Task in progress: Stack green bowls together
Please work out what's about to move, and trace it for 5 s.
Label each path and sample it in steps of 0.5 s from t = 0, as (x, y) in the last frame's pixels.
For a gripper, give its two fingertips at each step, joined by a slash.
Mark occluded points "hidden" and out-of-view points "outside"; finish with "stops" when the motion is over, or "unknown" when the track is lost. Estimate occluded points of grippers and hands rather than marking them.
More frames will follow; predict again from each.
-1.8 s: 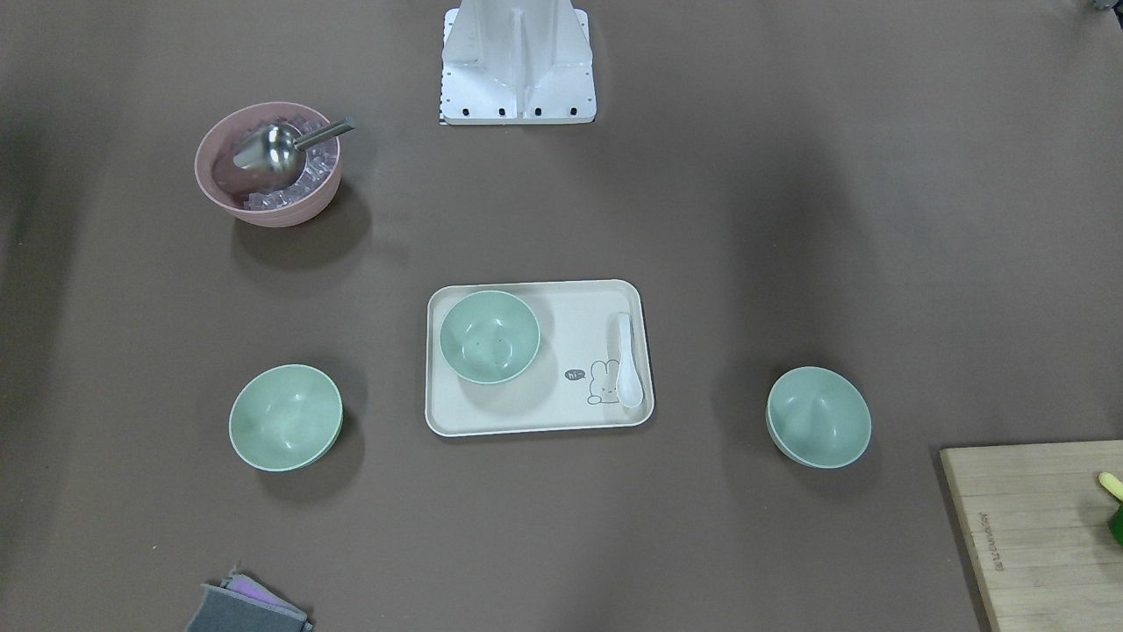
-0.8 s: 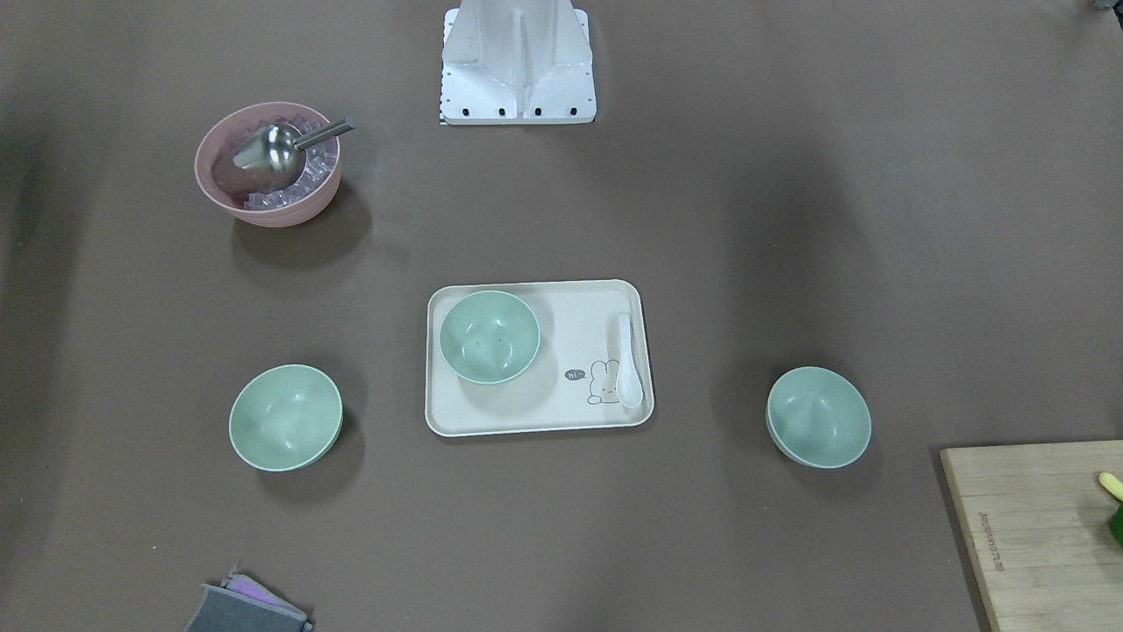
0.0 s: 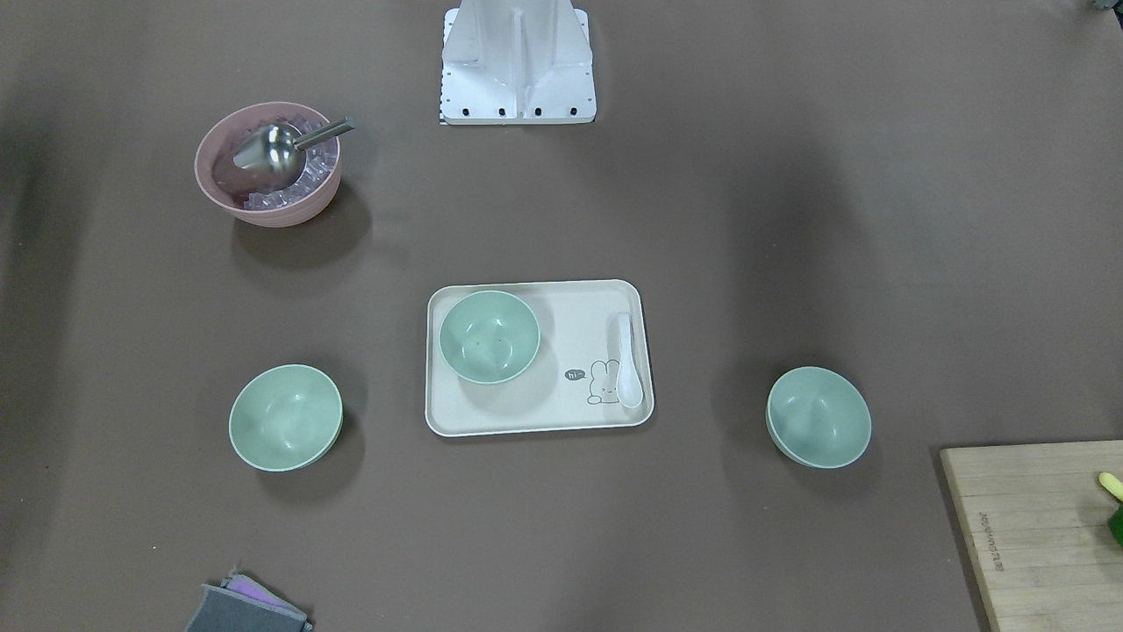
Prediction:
green bowl: (818, 418) (818, 418) (818, 418) (818, 418) (818, 418) (818, 418) (818, 418) (813, 419) (796, 409) (774, 392) (737, 373)
robot's left gripper: outside outside outside outside (1120, 298)/(1049, 306) (931, 366)/(869, 377) (891, 401)/(833, 411) (859, 407)/(826, 412) (877, 415)/(874, 416) (858, 399)/(855, 400) (750, 337)/(747, 338)
robot's right gripper: outside outside outside outside outside outside outside outside (44, 360)/outside (145, 390)/(63, 390) (230, 420)/(158, 424)

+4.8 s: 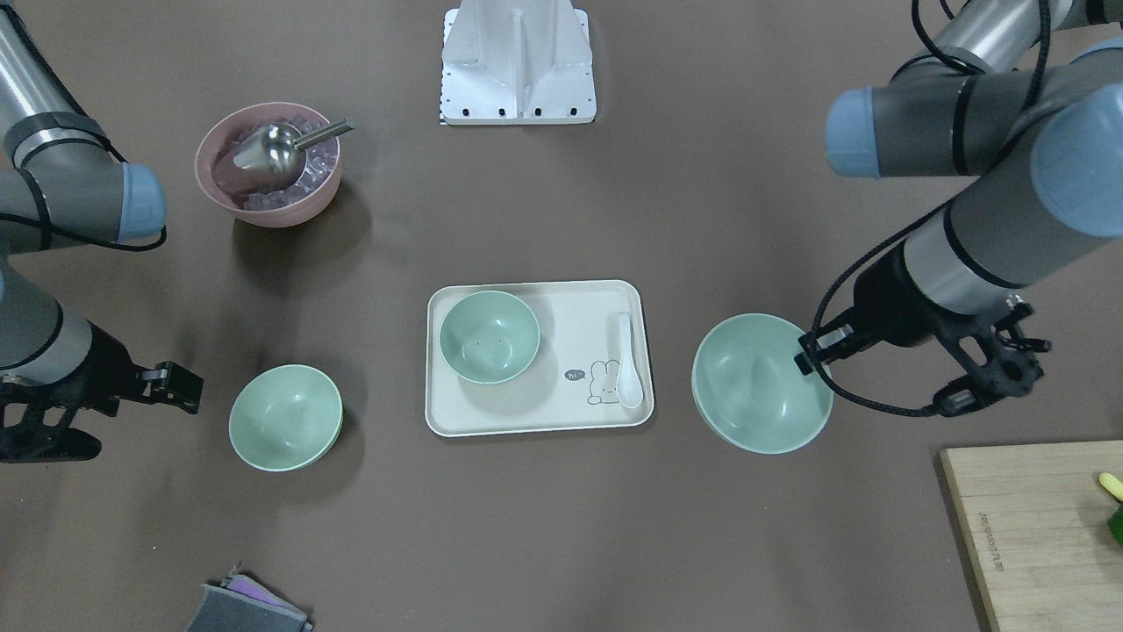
green bowl: (762, 383) (708, 361) (653, 339) (600, 326) (550, 336) (513, 340) (502, 334) (490, 329) (484, 327) (487, 334) (488, 335)
green bowl: (286, 418) (286, 418) (286, 418) (281, 420) (262, 426) (250, 430) (252, 430) (253, 430) (258, 430) (266, 429) (348, 400)
robot's left gripper: (806, 366)/(803, 367) (700, 316)/(697, 317) (681, 311)/(678, 312) (647, 305)/(644, 306) (587, 321)/(584, 322) (556, 326)/(553, 327) (535, 313)/(533, 314) (529, 312)/(526, 312) (530, 318)/(526, 319) (554, 319)/(509, 331) (662, 308)/(596, 322)
robot's right gripper: (199, 410)/(123, 413) (253, 421)/(182, 426) (274, 415)/(213, 419) (255, 419)/(243, 419) (222, 431)/(218, 431) (212, 438)/(209, 438) (216, 440)/(213, 440) (217, 439)/(214, 439) (218, 438)/(215, 438) (225, 436)/(222, 436) (299, 419)/(295, 419)

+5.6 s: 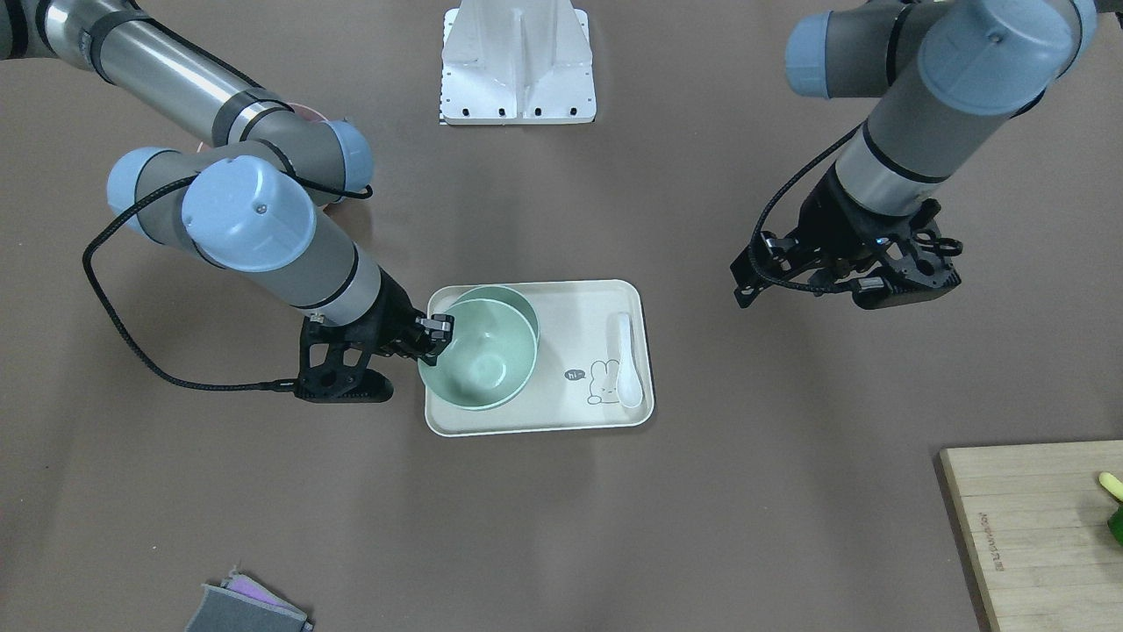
green bowl: (477, 353) (498, 337) (494, 333) (488, 331) stops
robot's left gripper: (807, 292)/(739, 301) (827, 294)/(759, 303) (829, 296)/(761, 306) (826, 296)/(759, 306) (825, 295)/(757, 305) (827, 296)/(759, 306) (843, 295)/(775, 305) (1028, 266)/(950, 271) outside outside outside
robot's right gripper: (436, 366)/(433, 366) (462, 348)/(459, 348) (454, 339)/(451, 339) (438, 340)/(435, 340) (441, 338)/(438, 338) (446, 336)/(442, 336) (425, 334)/(371, 332) (151, 249)/(55, 246) outside outside outside

